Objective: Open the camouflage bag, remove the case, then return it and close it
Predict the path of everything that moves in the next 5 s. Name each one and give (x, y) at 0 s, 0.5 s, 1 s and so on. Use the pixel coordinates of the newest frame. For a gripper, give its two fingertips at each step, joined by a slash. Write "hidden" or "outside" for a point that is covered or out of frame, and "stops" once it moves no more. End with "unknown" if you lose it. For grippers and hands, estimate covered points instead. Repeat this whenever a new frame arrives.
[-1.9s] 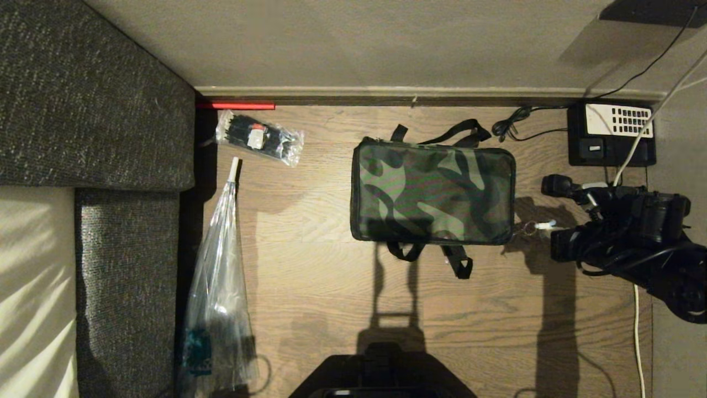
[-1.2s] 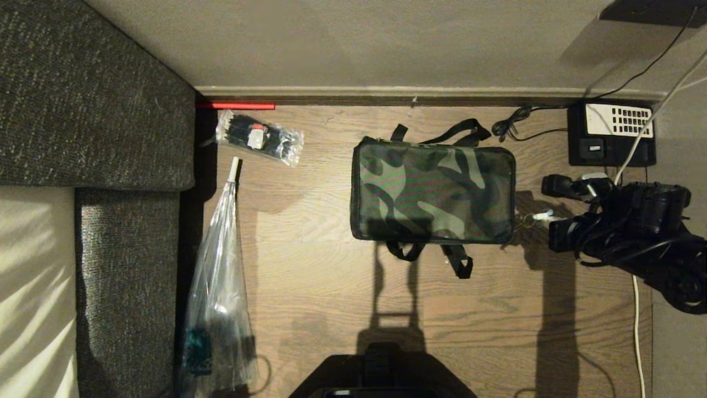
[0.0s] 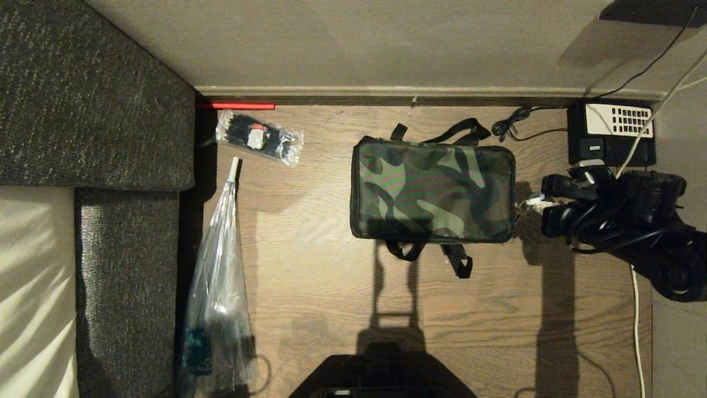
robot's right gripper: (541, 202)/(542, 202) (540, 194)/(541, 194) (540, 185)/(541, 185) (539, 179)/(540, 179) (538, 173)/(539, 173) (536, 166)/(537, 166) (534, 160)/(535, 160) (536, 149)/(537, 149) (537, 142)/(538, 142) (533, 134)/(534, 134) (525, 128)/(526, 129)

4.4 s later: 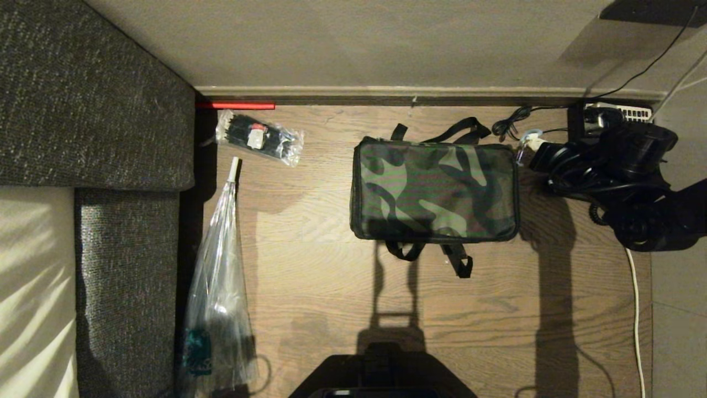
robot's right gripper: (535, 136)/(536, 136) (526, 129)/(527, 129) (525, 126)/(525, 126) (522, 123)/(523, 123) (519, 125)/(520, 125) (520, 131)/(539, 134) (528, 147)/(550, 161) (505, 173)/(519, 204) (517, 154)/(529, 189) (525, 157)/(536, 194) (518, 149)/(524, 190)

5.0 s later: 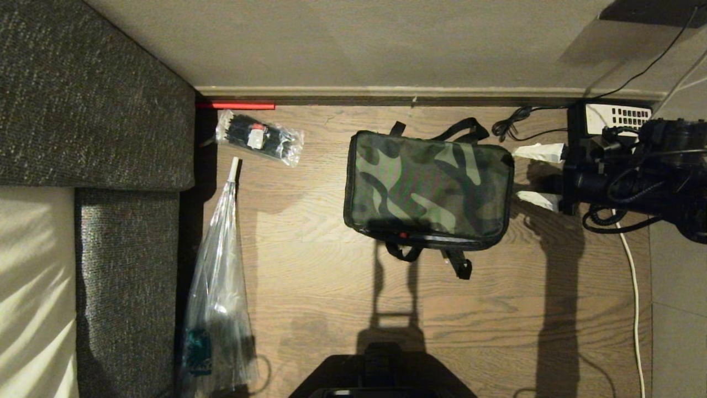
camouflage bag with red lining: (429, 191) (429, 191) (427, 191) (427, 191) (428, 189) (431, 188) (436, 176) (439, 157) (439, 142) stops
robot's right gripper: (518, 149)/(524, 190) (509, 151)/(514, 193) (501, 157)/(507, 198) (494, 157)/(500, 199) (501, 139)/(502, 186) (510, 118)/(506, 170) (524, 85)/(514, 143) (547, 40)/(525, 105) (555, 38)/(530, 100) (531, 102)/(528, 151) (546, 199)/(574, 213)

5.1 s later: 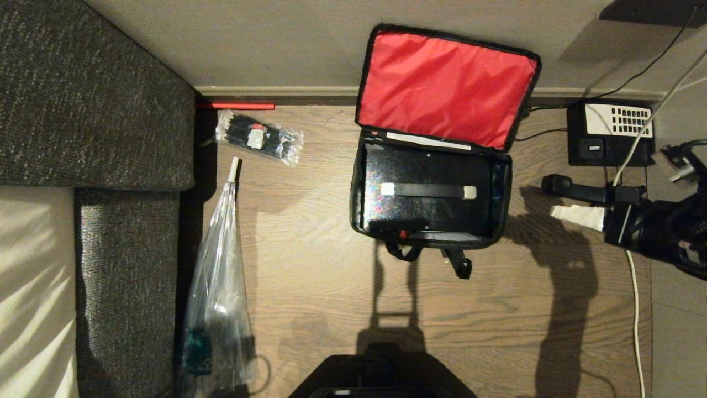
camouflage bag with red lining: (439, 142) (439, 142) (439, 142) (439, 142) (439, 142) (438, 142) (436, 145) (428, 166) (423, 180) (422, 184) (421, 187)
black case with handle: (428, 192) (428, 192) (428, 192) (428, 192) (428, 192) (427, 192) (425, 195) (420, 208) (417, 217) (416, 220) (415, 222)
robot's right gripper: (555, 210)/(583, 219) (629, 258)/(630, 258) (700, 345)/(702, 345) outside outside outside outside outside outside outside outside

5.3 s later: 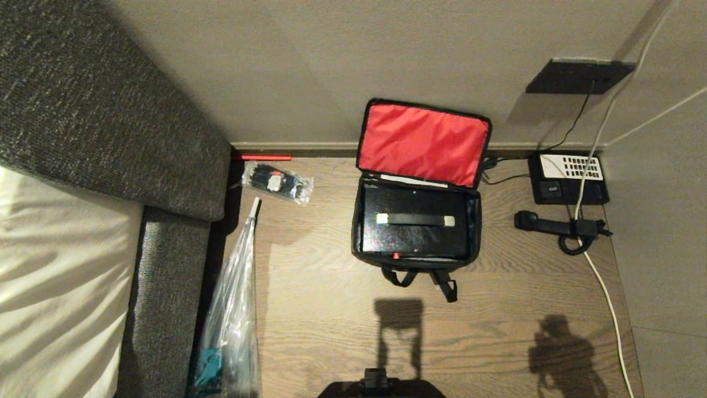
robot's right gripper: outside (560, 249)/(584, 241) (460, 232)/(490, 205) (439, 220)/(457, 180) (428, 225)/(443, 188) (419, 232)/(432, 196) (413, 235)/(425, 200) (413, 228)/(421, 194) stops

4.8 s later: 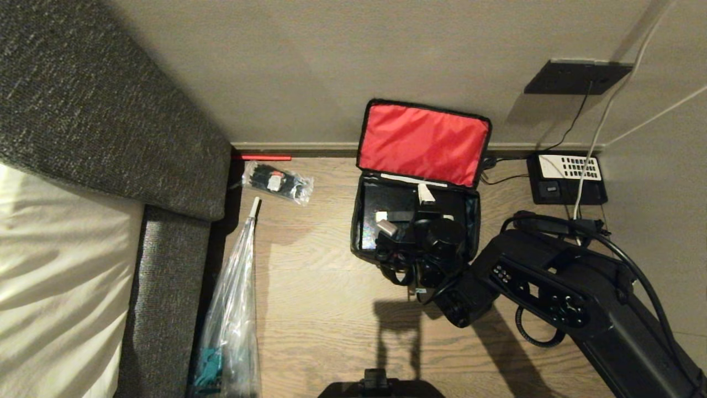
camouflage bag with red lining: (420, 186) (419, 186) (420, 186) (423, 187) (425, 190) (419, 190) (414, 188) (409, 186) (405, 186) (404, 189) (402, 193)
black case with handle: (414, 220) (413, 219) (415, 220) (417, 222) (419, 225) (415, 224) (410, 220) (407, 216) (404, 216) (402, 220) (400, 223)
robot's right gripper: (416, 221)/(424, 190) (416, 226)/(423, 194) (417, 223)/(420, 210) (419, 221)/(420, 218) (418, 214)/(419, 210) (411, 207)/(412, 203) (408, 200)/(409, 197) (404, 195)/(405, 191) (397, 192)/(398, 188) (395, 195)/(397, 191) (399, 184)/(400, 183)

